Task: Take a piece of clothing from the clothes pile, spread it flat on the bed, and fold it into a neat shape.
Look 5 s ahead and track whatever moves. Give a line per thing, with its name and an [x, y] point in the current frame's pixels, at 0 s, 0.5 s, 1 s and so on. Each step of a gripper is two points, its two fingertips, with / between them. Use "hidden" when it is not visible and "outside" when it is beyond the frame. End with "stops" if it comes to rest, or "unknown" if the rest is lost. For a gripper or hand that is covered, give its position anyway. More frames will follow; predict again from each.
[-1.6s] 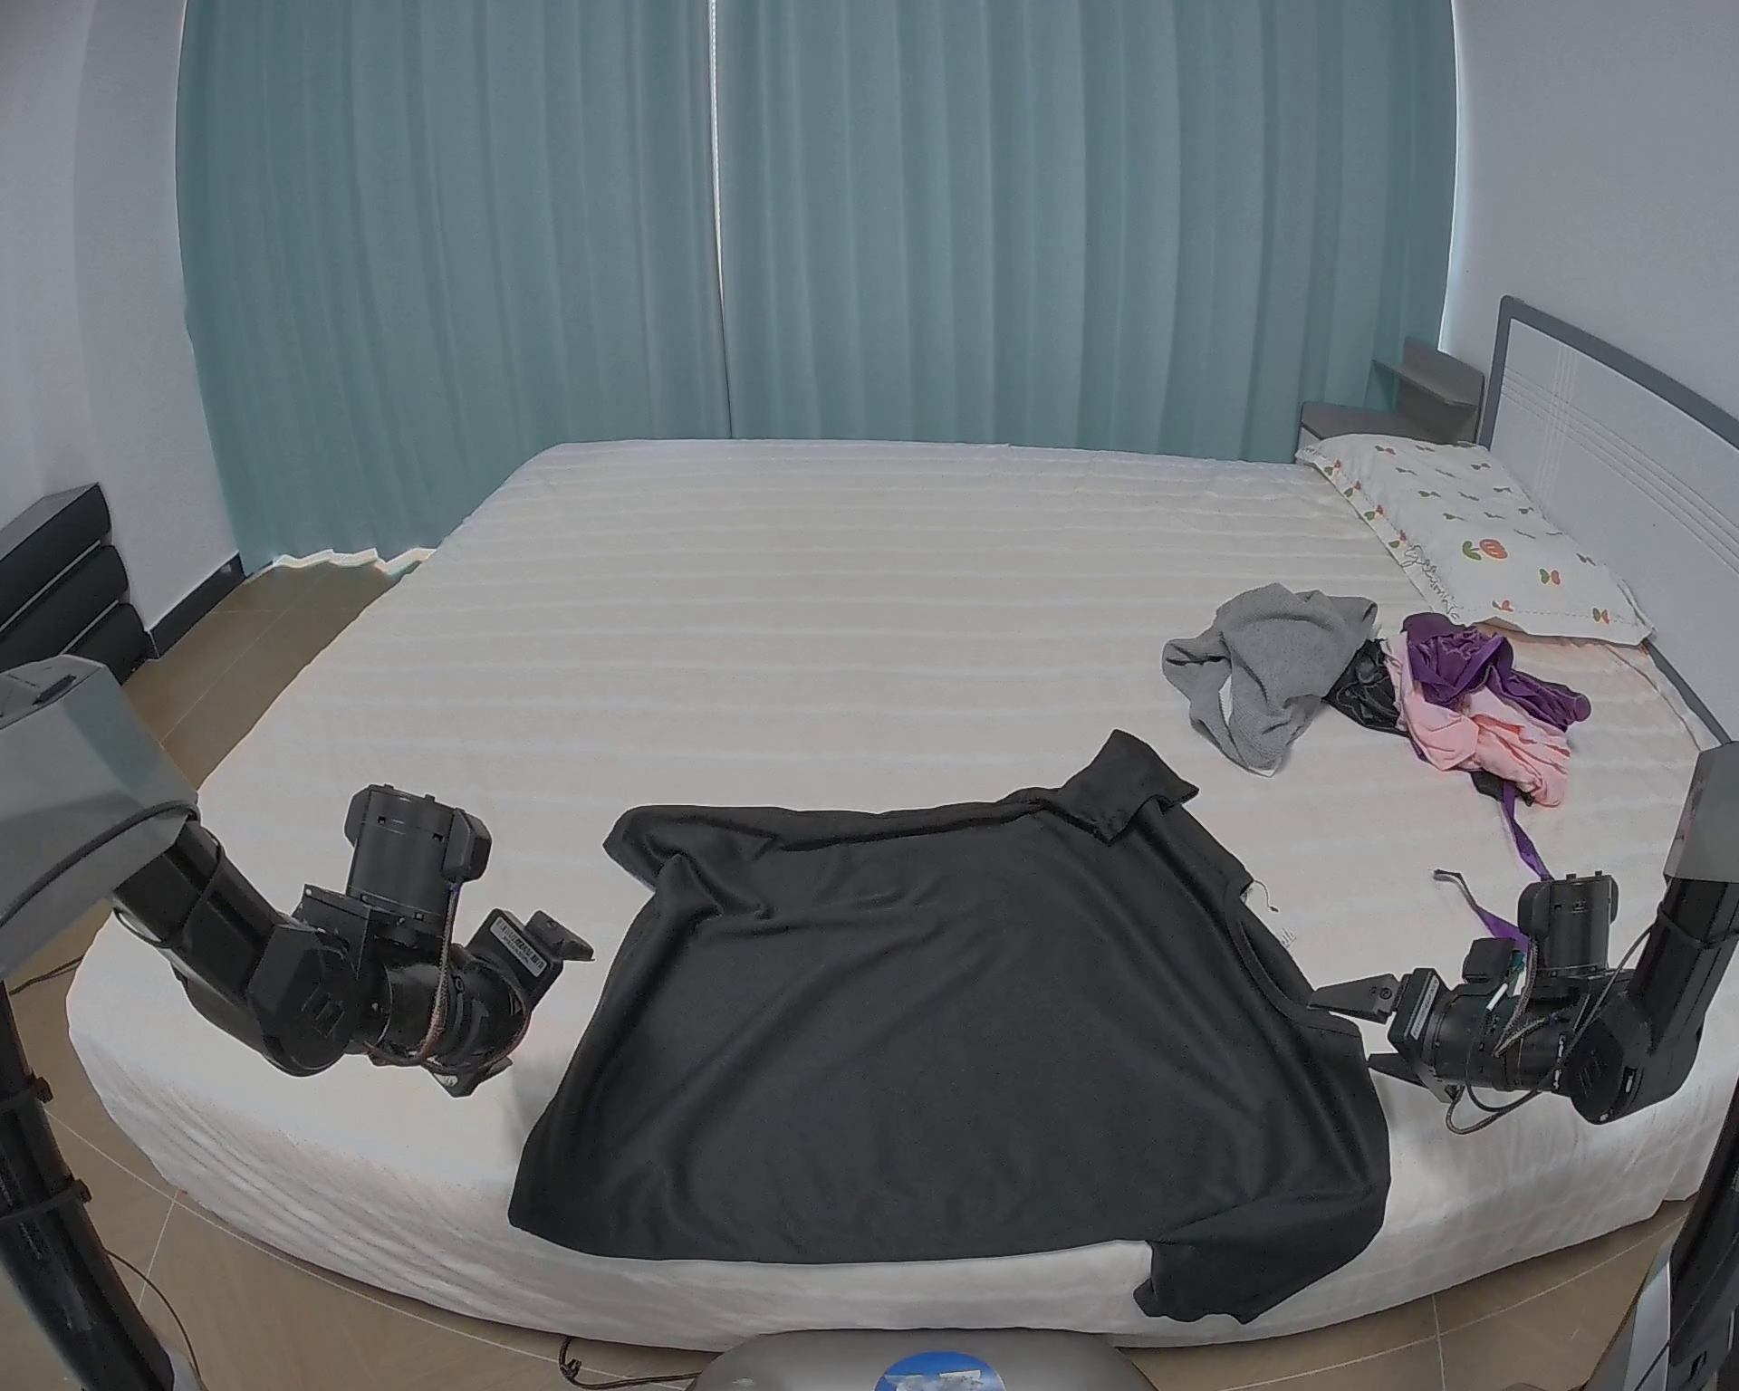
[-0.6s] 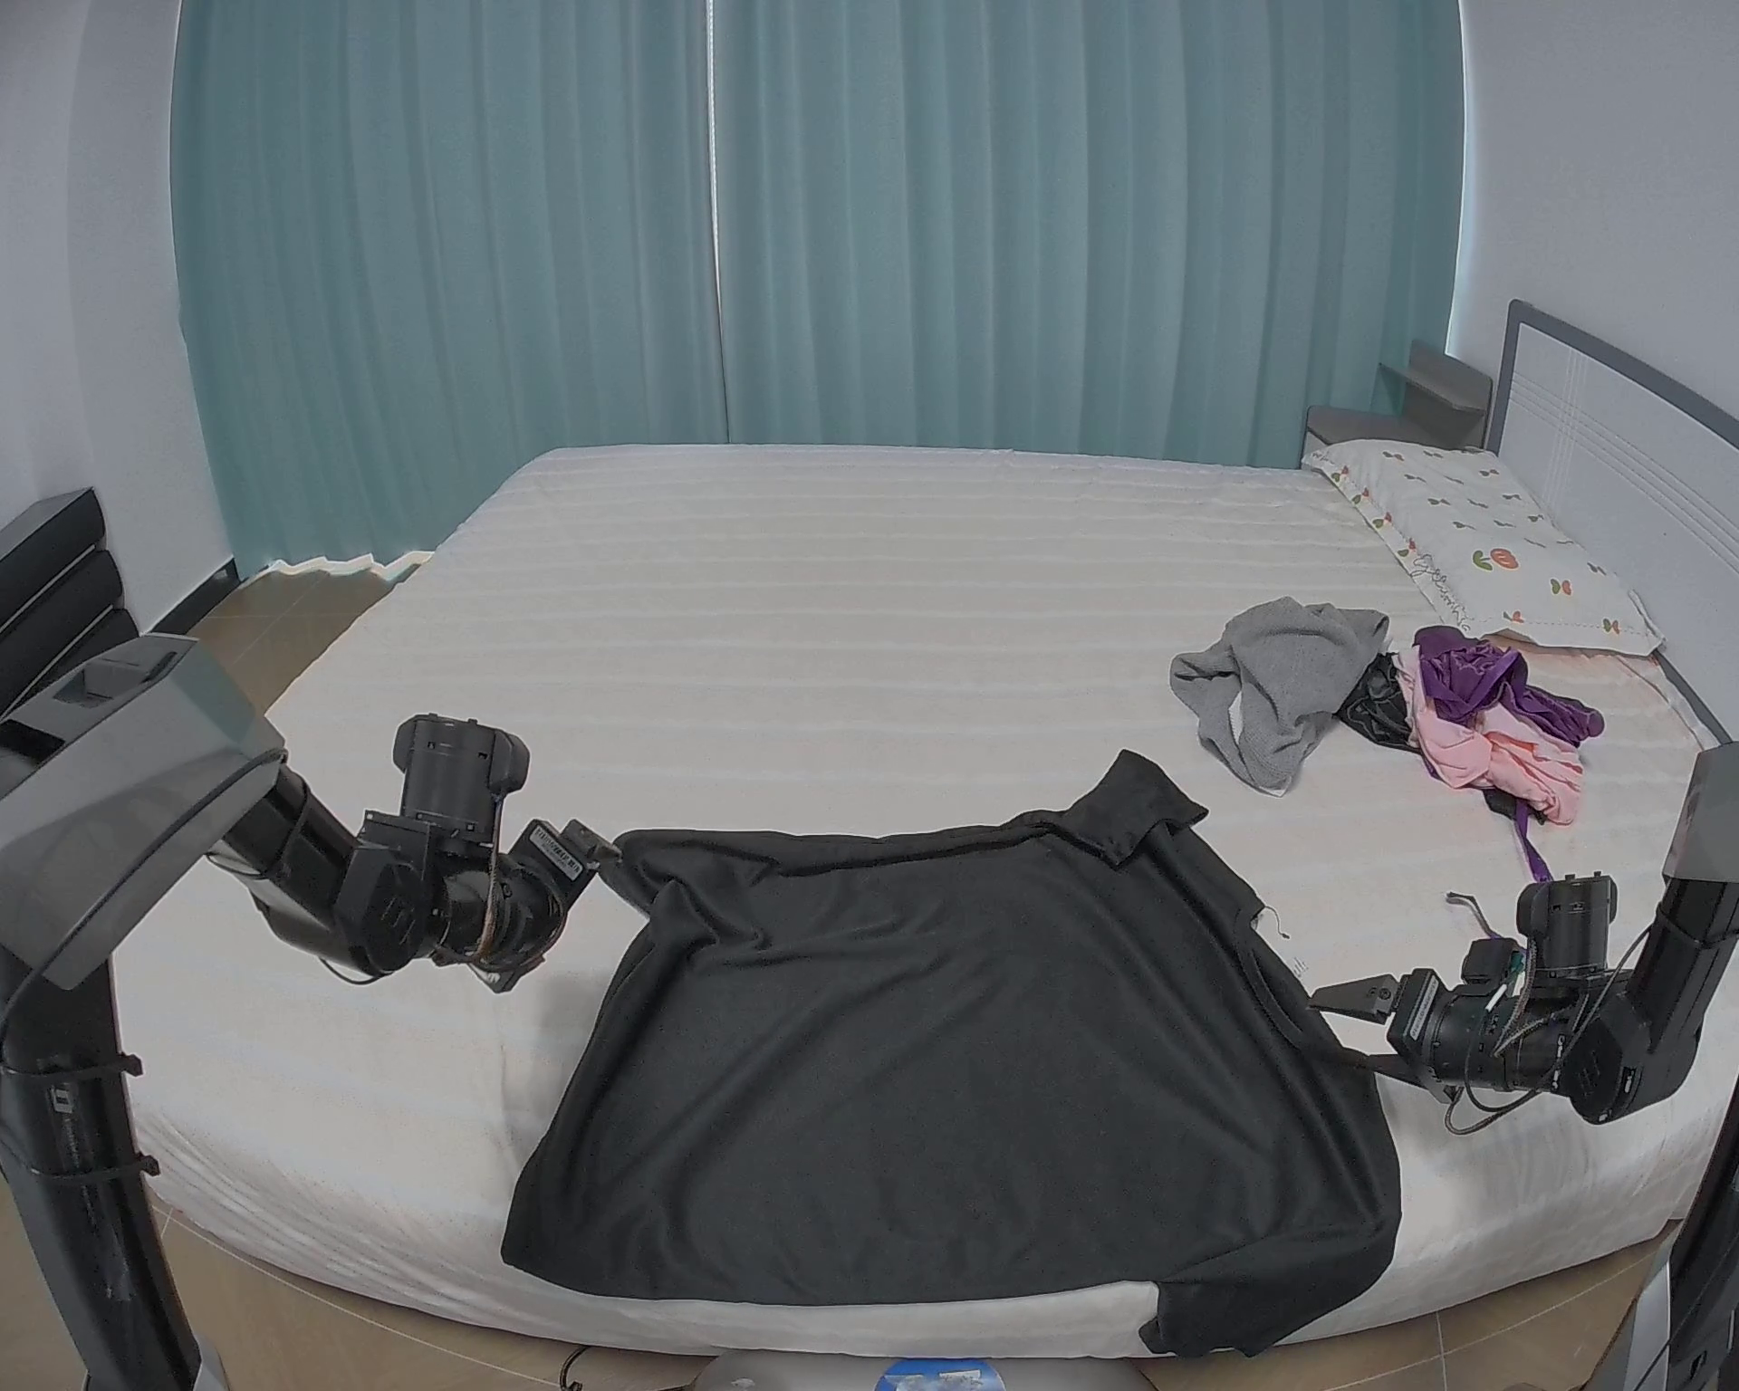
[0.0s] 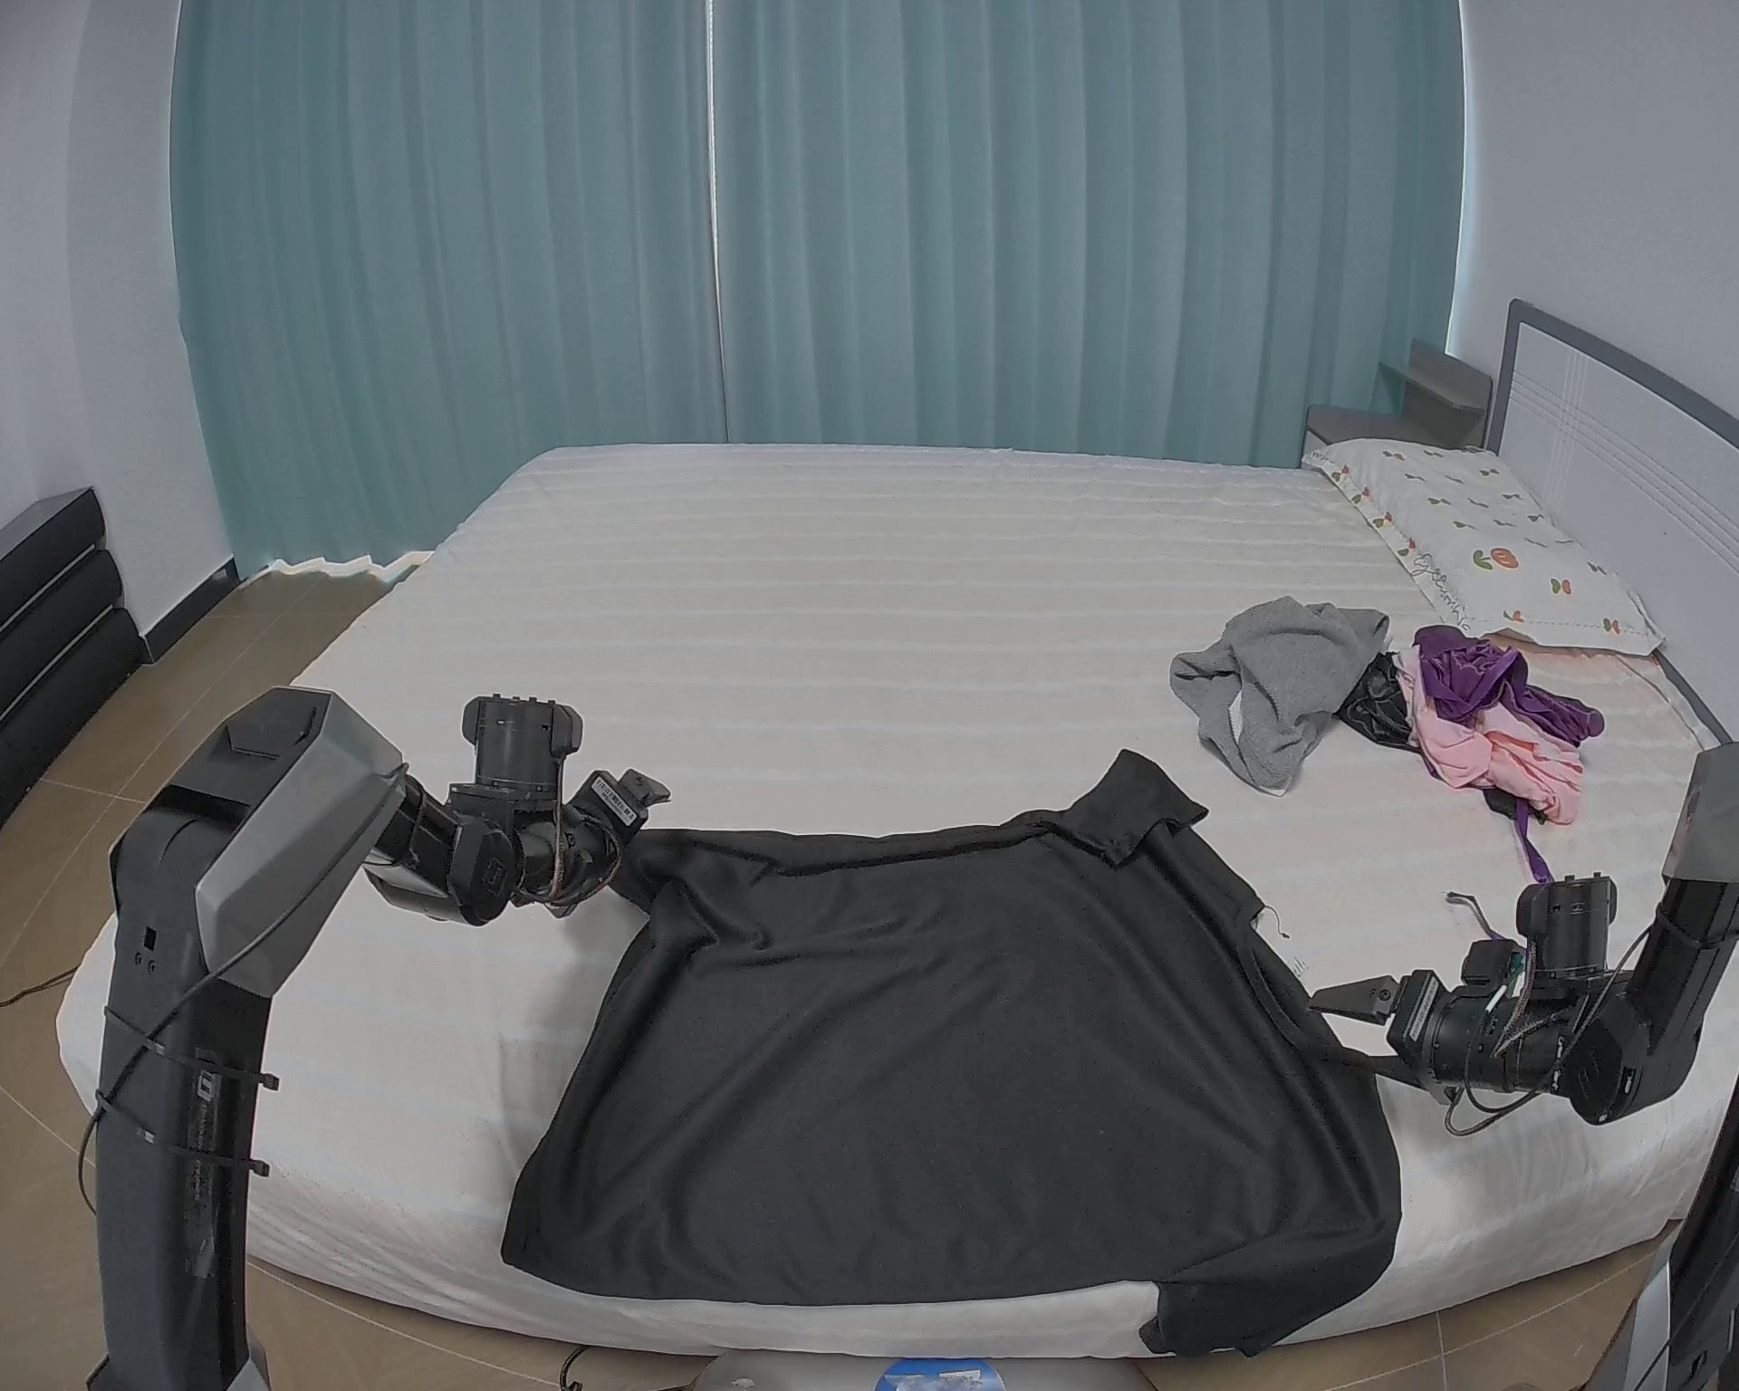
black T-shirt: [973, 1057] [966, 1051] [959, 1045] [954, 1040] [954, 1040] [954, 1040] [952, 1025] [953, 1022] [956, 1030] [956, 1030] [955, 1006]
robot's left gripper: [593, 880]/[660, 800] [607, 884]/[657, 827] [597, 808]/[601, 804] [588, 770]/[592, 766] [585, 778]/[589, 774] [581, 781]/[585, 777] [570, 764]/[574, 760] [577, 792]/[587, 783] [525, 840]/[600, 771] [477, 932]/[555, 853] [473, 1051]/[551, 964]
robot's right gripper: [1315, 1003]/[1372, 1062] [1313, 1006]/[1370, 1066] [1305, 988]/[1365, 1048] [1223, 843]/[1296, 899] [1165, 813]/[1242, 865] [1186, 844]/[1204, 856] [1237, 778]/[1240, 781] [1232, 773]/[1239, 780] [1219, 765]/[1283, 829] [1243, 841]/[1308, 911] [1255, 914]/[1320, 981]

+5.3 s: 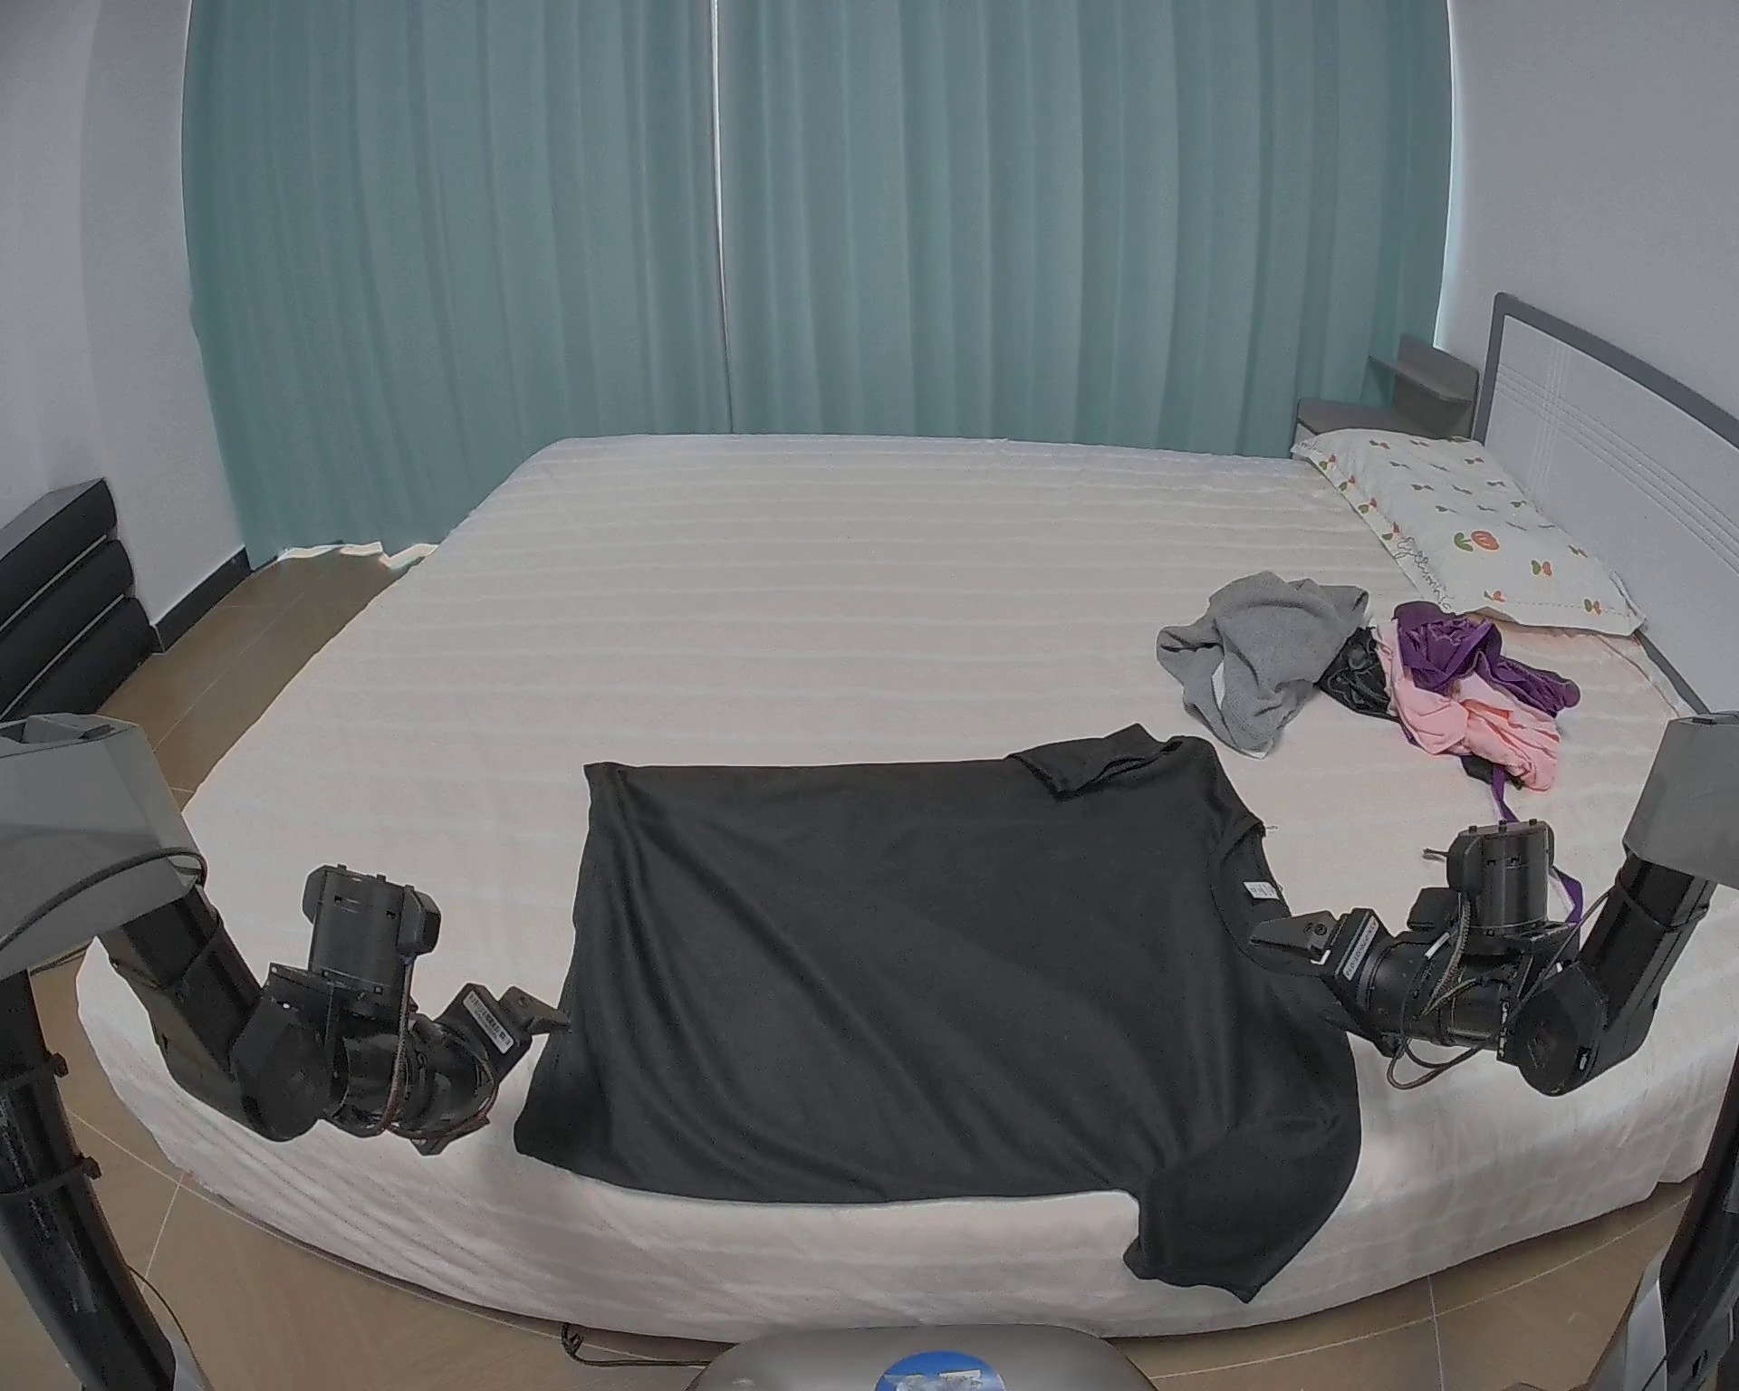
black T-shirt: [954, 970] [954, 941] [952, 938] stops
robot's left gripper: [486, 1116]/[565, 1027] [502, 1117]/[587, 1038] [533, 1113]/[600, 1059] [523, 1131]/[529, 1127] [516, 1137]/[523, 1133] [518, 1134]/[524, 1129] [522, 1125]/[527, 1120] stops
robot's right gripper: [1258, 938]/[1320, 1009] [1259, 937]/[1321, 1009] [1257, 940]/[1319, 1011] [1264, 986]/[1334, 1042] [1282, 1017]/[1354, 1068] [1294, 1015]/[1334, 1044] [1323, 971]/[1327, 974] [1283, 931]/[1340, 977] [1289, 1014]/[1357, 1046] [1257, 1075]/[1326, 1101] [1264, 1060]/[1303, 1077]

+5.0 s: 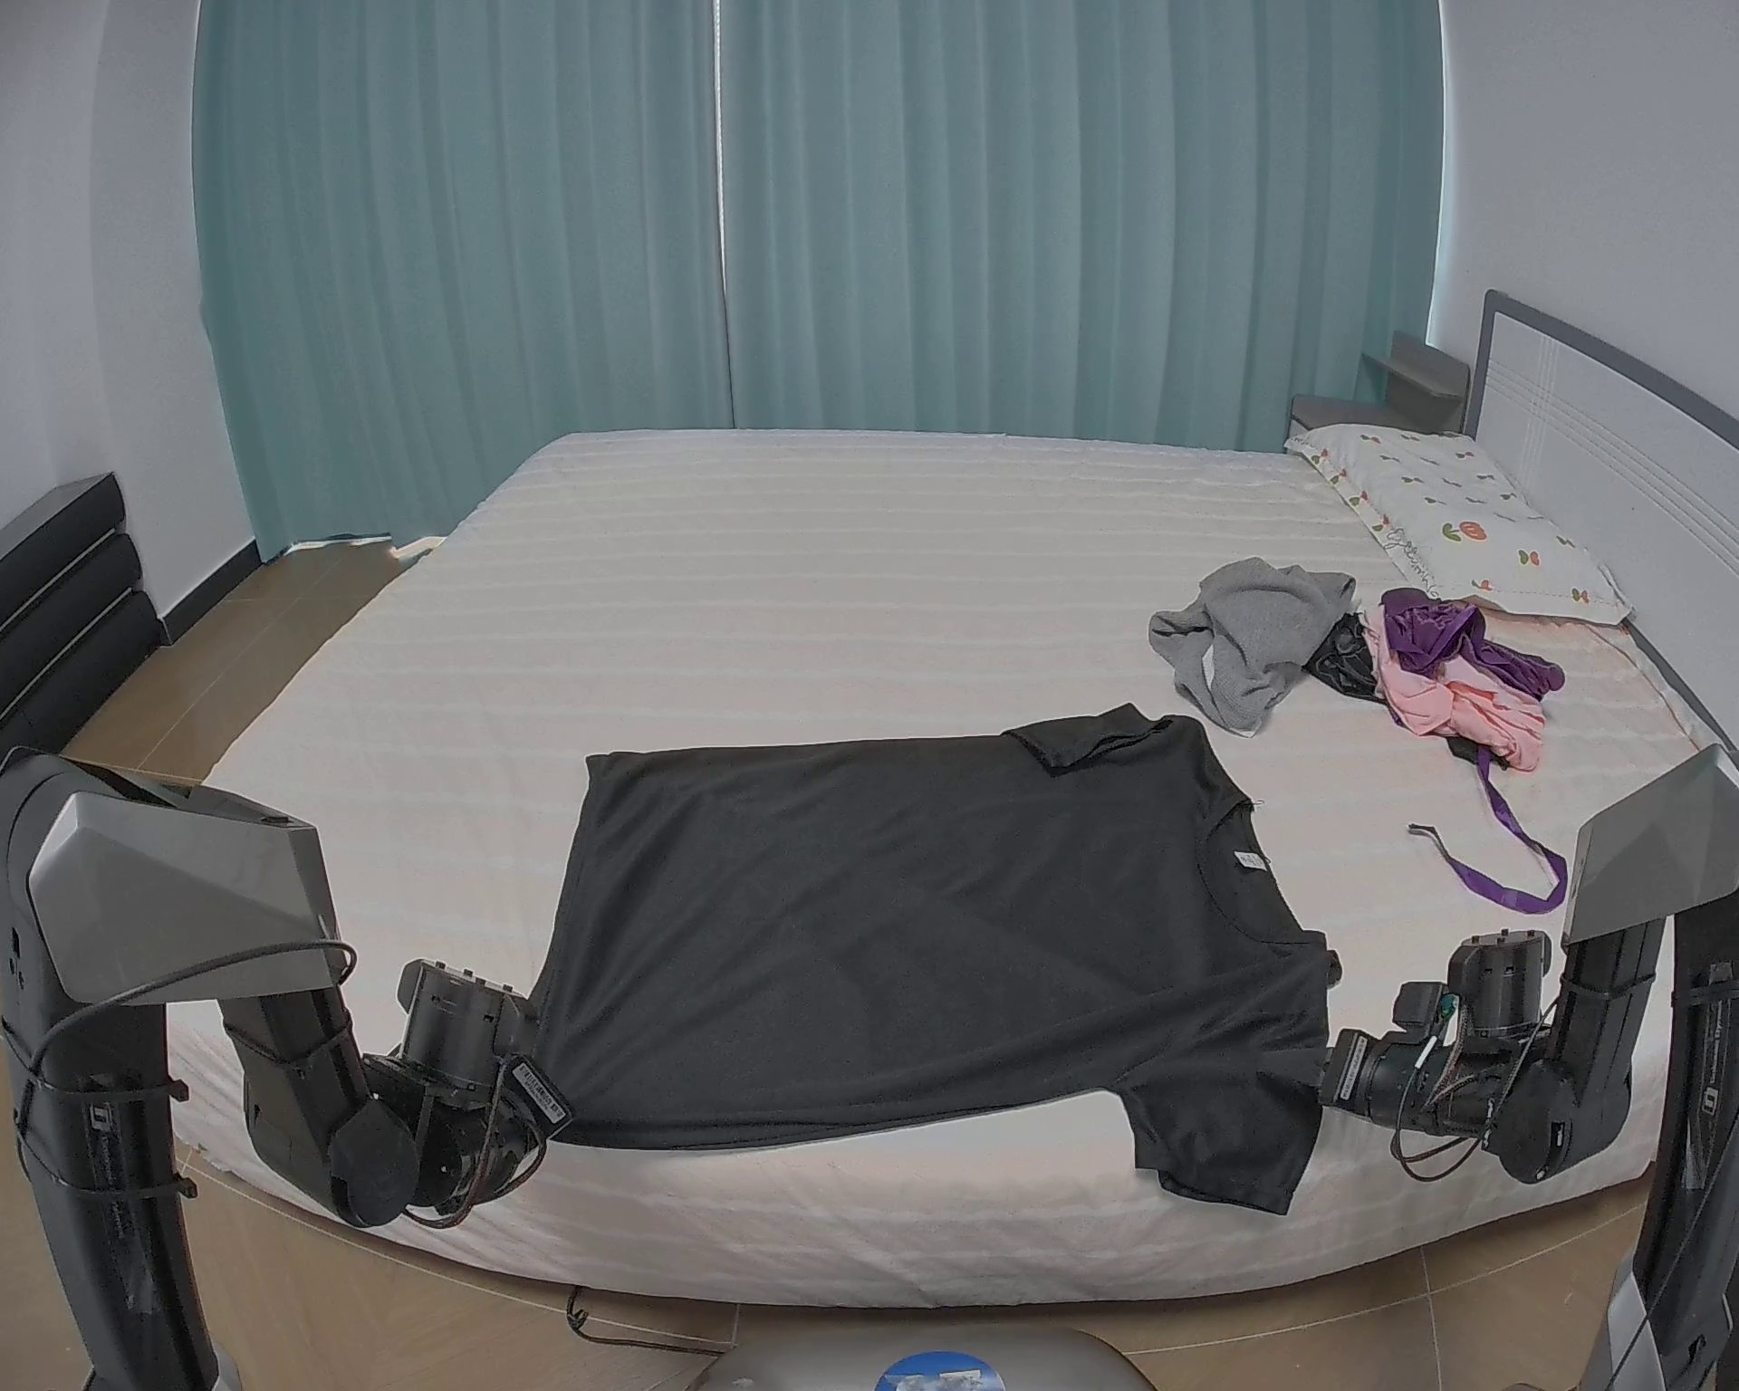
black T-shirt: [943, 929] [946, 935] [949, 945] [951, 970] [948, 999] [949, 1016] [953, 1005] [952, 979] [949, 968] stops
robot's left gripper: [524, 1121]/[530, 1116] [519, 1110]/[524, 1105] [503, 1111]/[509, 1106] [486, 1150]/[493, 1146] [474, 1184]/[481, 1181] [462, 1215]/[470, 1214] [462, 1181]/[470, 1179] [461, 1070]/[468, 1067] [461, 1061]/[468, 1058] [481, 1040]/[488, 1037] [497, 1032]/[504, 1028]
robot's right gripper: [1264, 1060]/[1303, 1077] [1326, 1100]/[1329, 1101] [1354, 1145]/[1358, 1146] [1370, 1187]/[1373, 1187] [1380, 1218]/[1384, 1218] [1391, 1238]/[1396, 1237] [1403, 1184]/[1407, 1184] [1394, 1061]/[1398, 1062] [1385, 1023]/[1389, 1024] [1366, 998]/[1370, 999] [1341, 983]/[1345, 984]

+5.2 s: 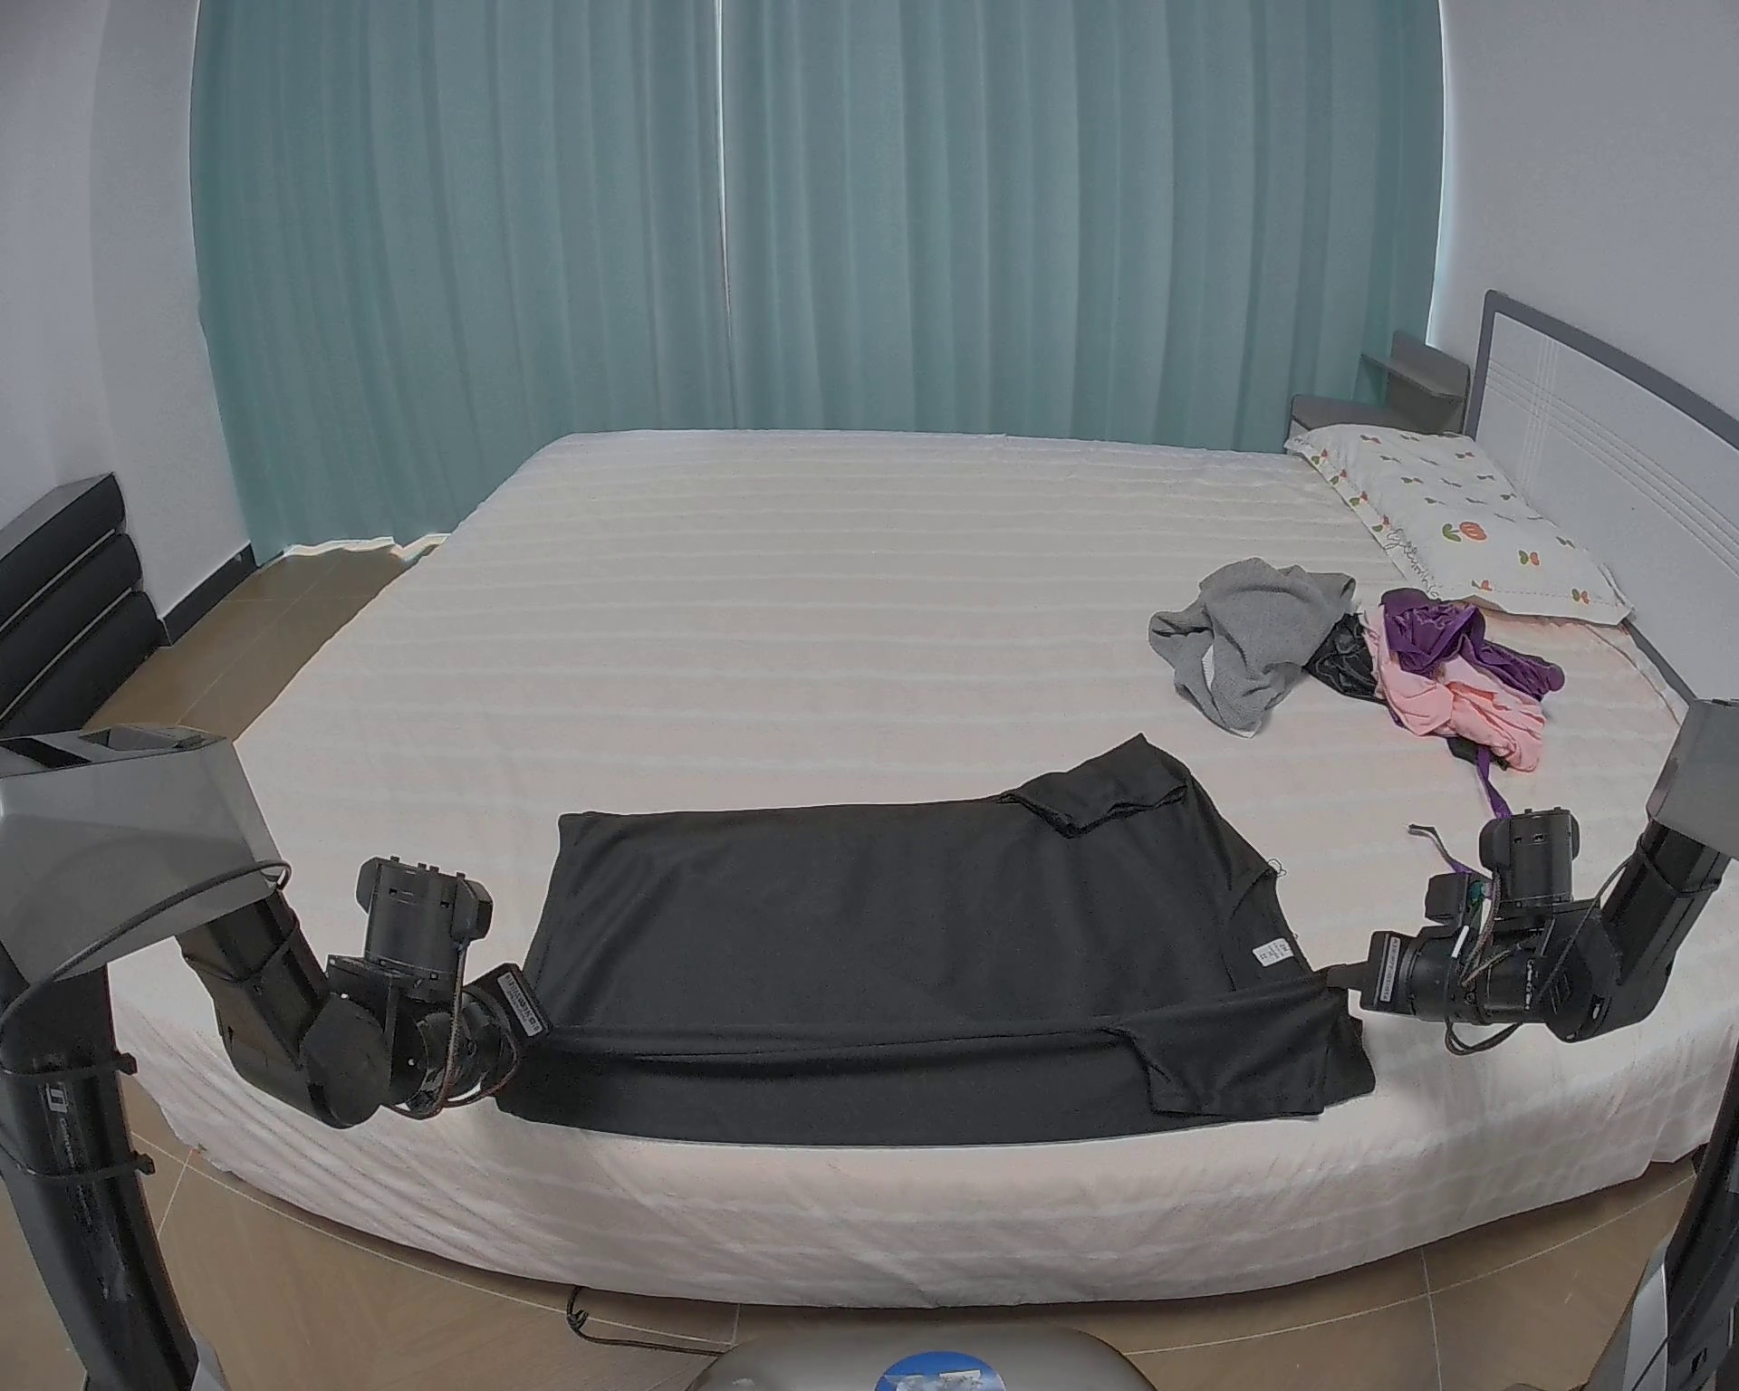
black T-shirt: [940, 965] [939, 965] [938, 965] [937, 965] [937, 967] [937, 987] [937, 997] [937, 997] [937, 1012] [937, 1037] [937, 1051]
robot's left gripper: [502, 1026]/[508, 1022] [504, 1030]/[530, 1014] [453, 1036]/[541, 965] [458, 1025]/[526, 928] [498, 1024]/[545, 907] [523, 1073]/[585, 966] [529, 1101]/[613, 1013] [522, 1018]/[583, 917] [480, 998]/[526, 889] [512, 1007]/[563, 897] [501, 1032]/[585, 970]
robot's right gripper: [1334, 979]/[1338, 980] [1296, 979]/[1330, 988] [1287, 951]/[1360, 991] [1320, 952]/[1383, 1017] [1317, 967]/[1377, 1034] [1311, 976]/[1371, 1043] [1303, 985]/[1364, 1051] [1297, 977]/[1358, 1042] stops

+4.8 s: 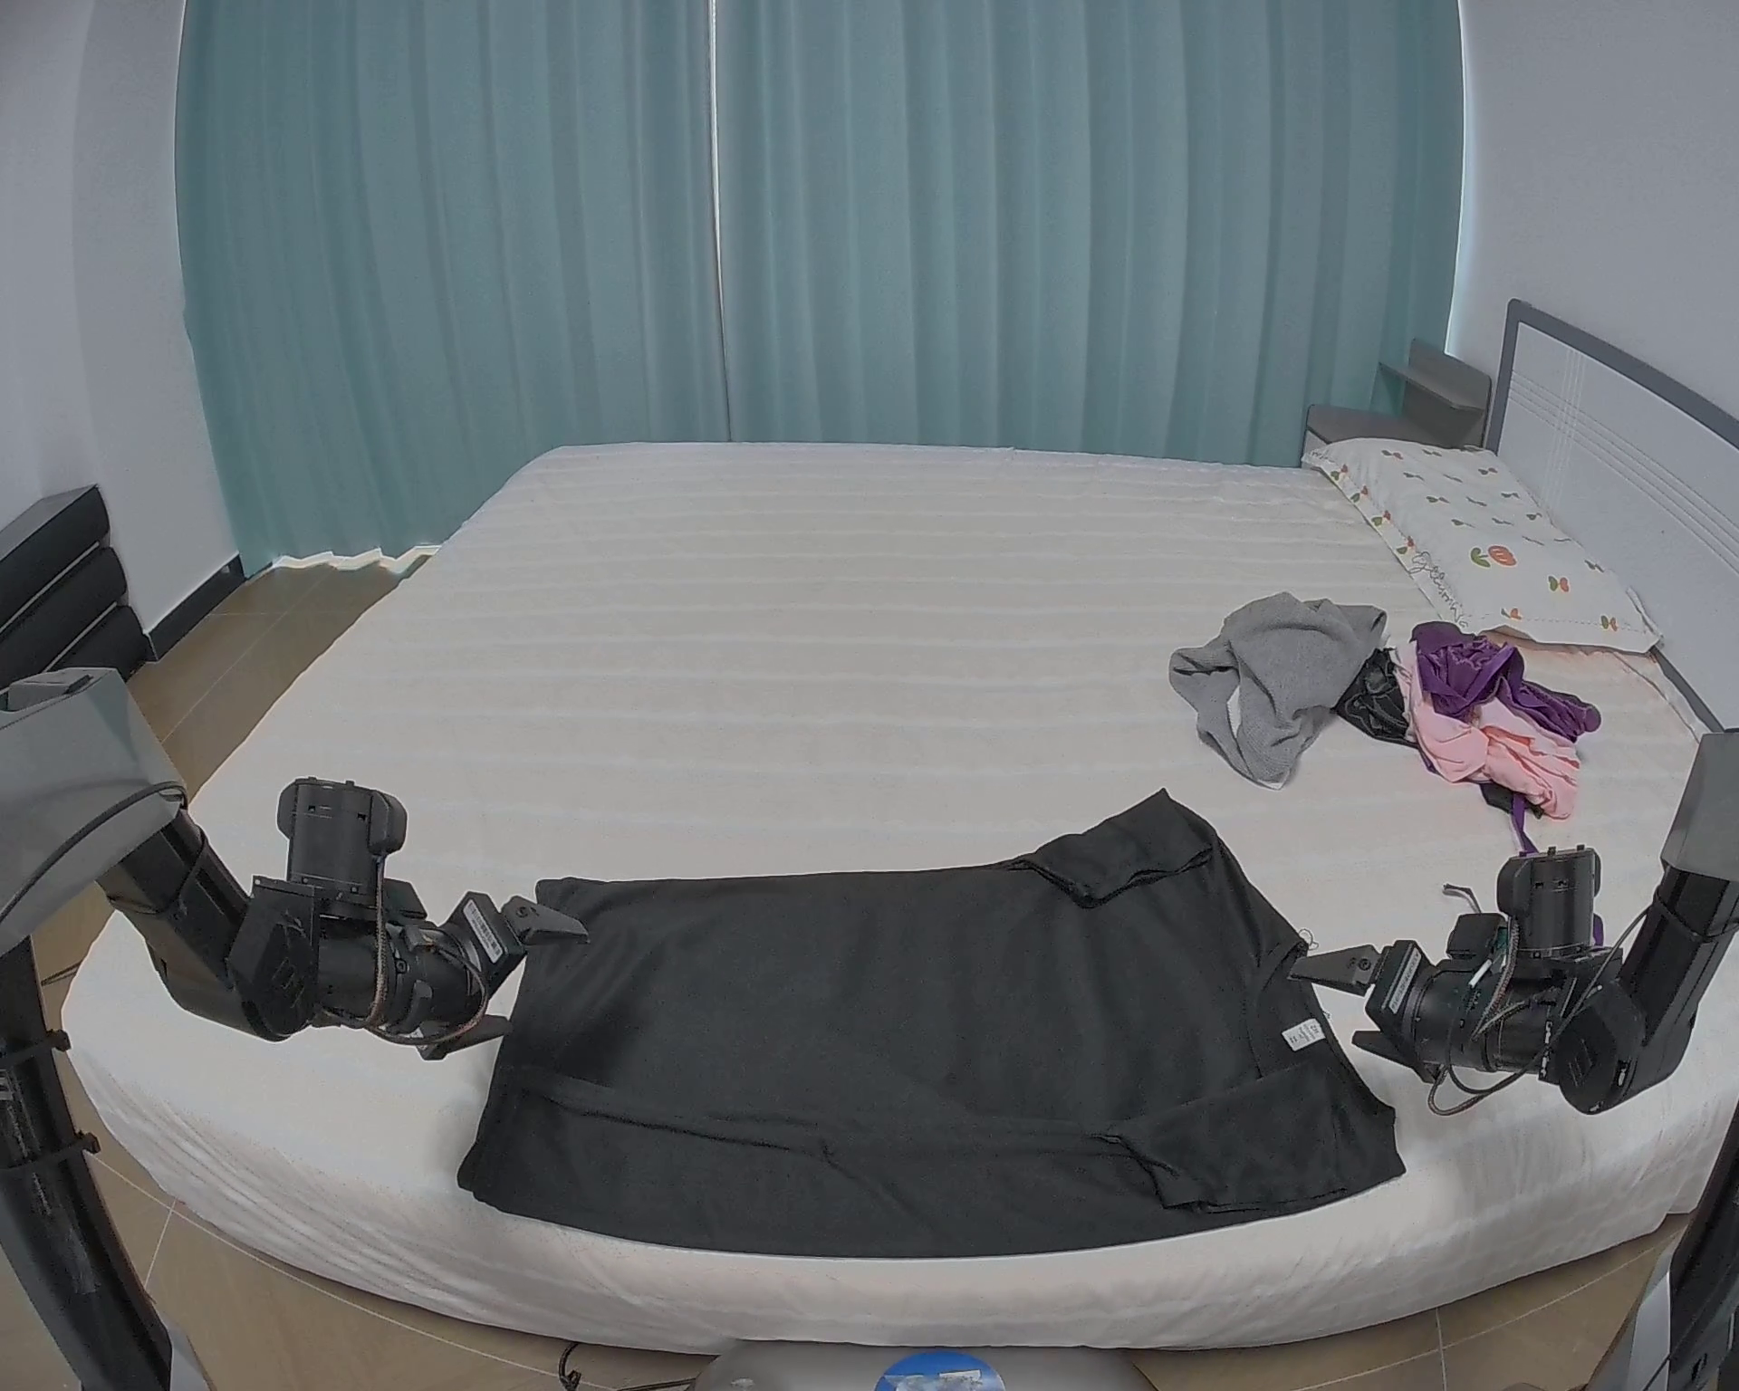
black T-shirt: [937, 1051] [937, 1051] [937, 1051] [937, 1051] [937, 1051] [937, 1051] [937, 1051] [937, 1051] [937, 1051] [937, 1060] [937, 1093]
robot's left gripper: [507, 1024]/[580, 938] [497, 1054]/[587, 1008] [511, 1067]/[549, 1049] [507, 1055]/[512, 1052] [479, 1068]/[536, 1037] [462, 1073]/[547, 1014] [464, 1071]/[548, 1012] [464, 1073]/[549, 1013] [465, 1073]/[549, 1014] [460, 1048]/[539, 978] [463, 1035]/[540, 962]
robot's right gripper: [1296, 973]/[1356, 1038] [1295, 979]/[1356, 1043] [1292, 986]/[1353, 1049] [1290, 978]/[1352, 1040] [1251, 972]/[1326, 1007] [1255, 1038]/[1323, 1051] [1268, 1077]/[1308, 1079] [1307, 1057]/[1310, 1057] [1309, 1048]/[1318, 1049] [1288, 995]/[1347, 1023] [1287, 989]/[1346, 1018]

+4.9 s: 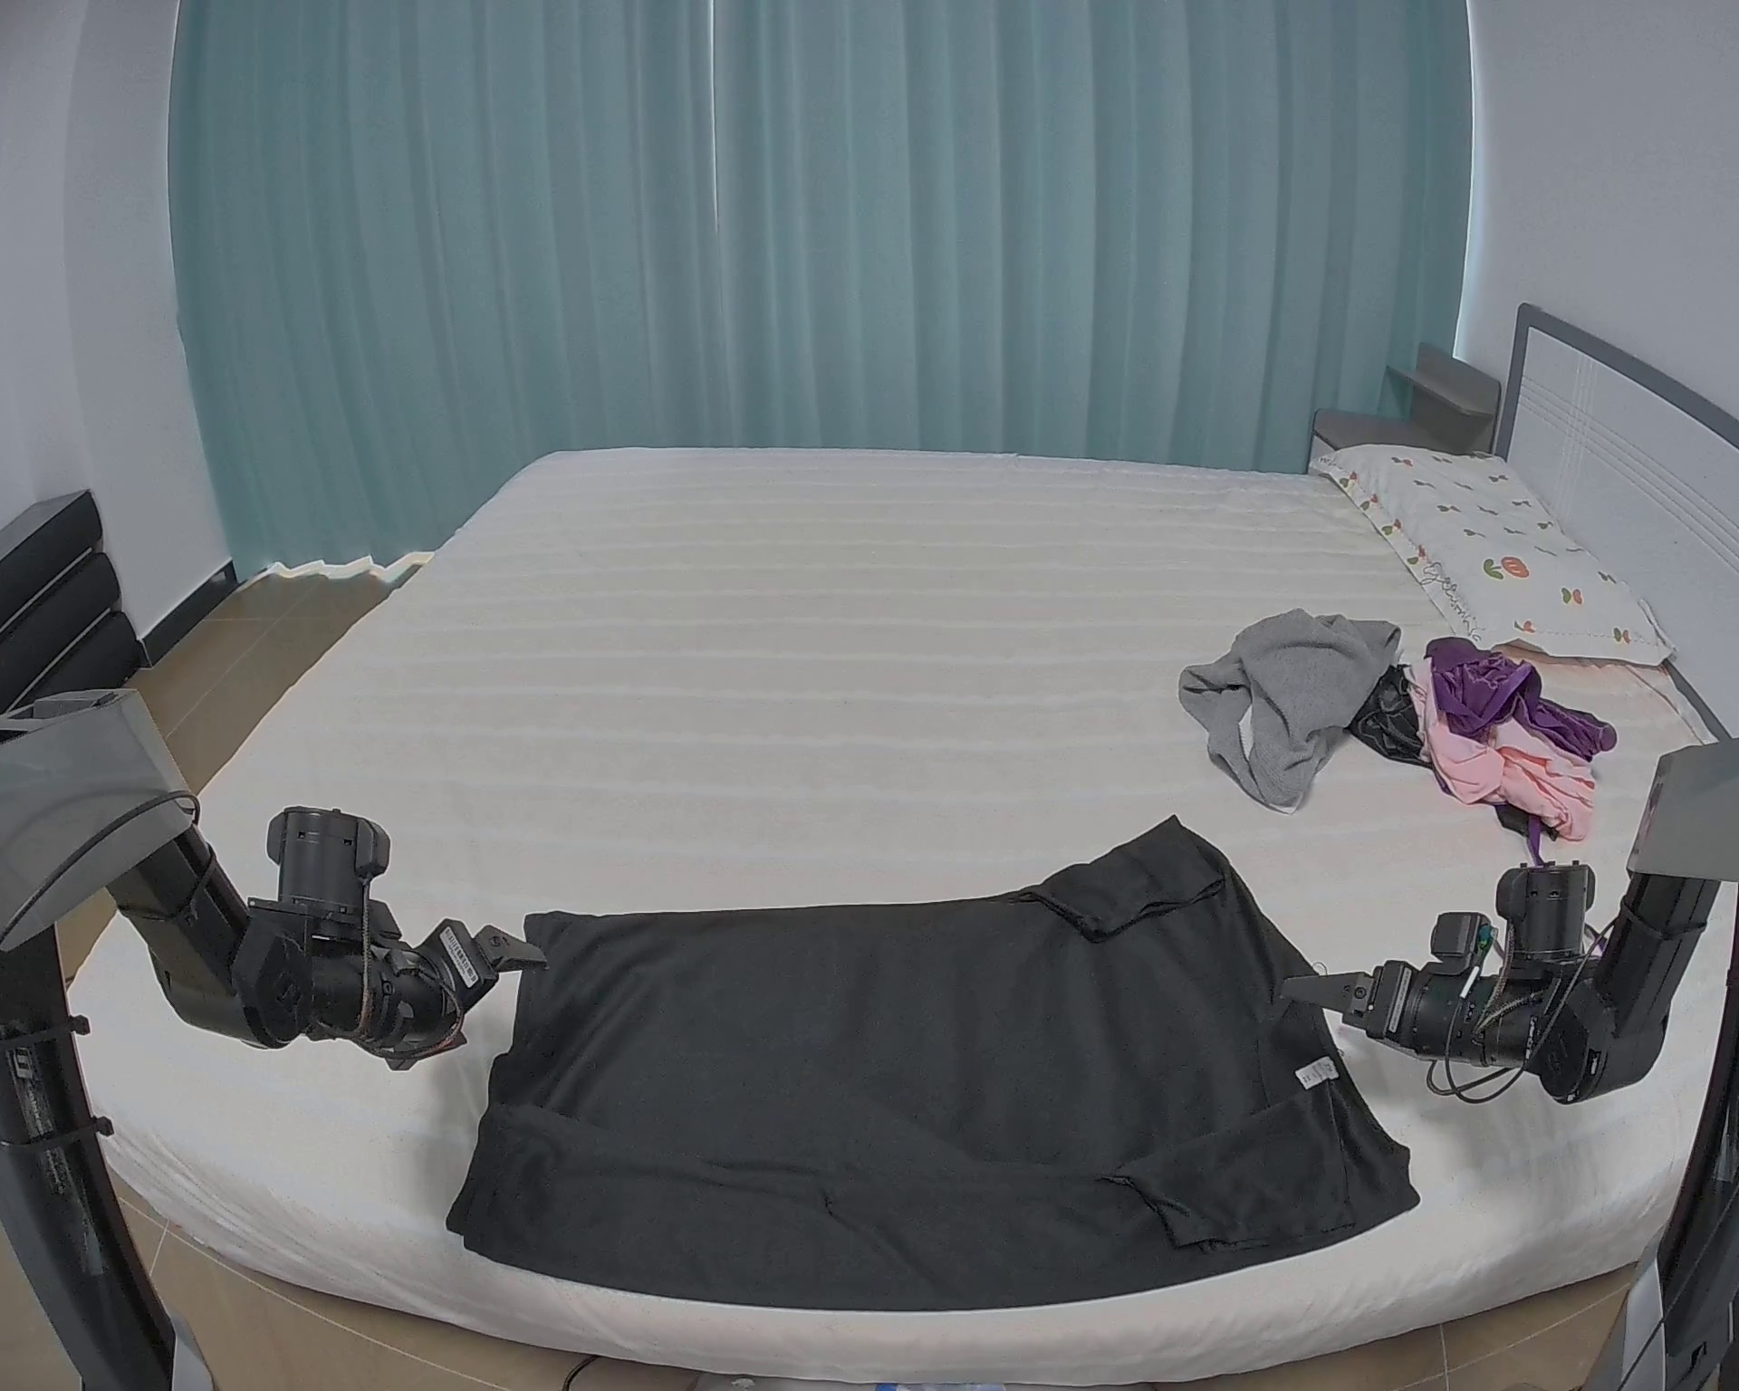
robot's right gripper: [1288, 989]/[1346, 1018] [1283, 956]/[1341, 1000] [1160, 872]/[1232, 939] [1090, 857]/[1167, 925] [1076, 854]/[1158, 917] [1076, 674]/[1142, 744] [1102, 725]/[1171, 787] [1019, 804]/[1100, 856] [1005, 827]/[1090, 875] [967, 782]/[1048, 833] [1017, 716]/[1093, 773]

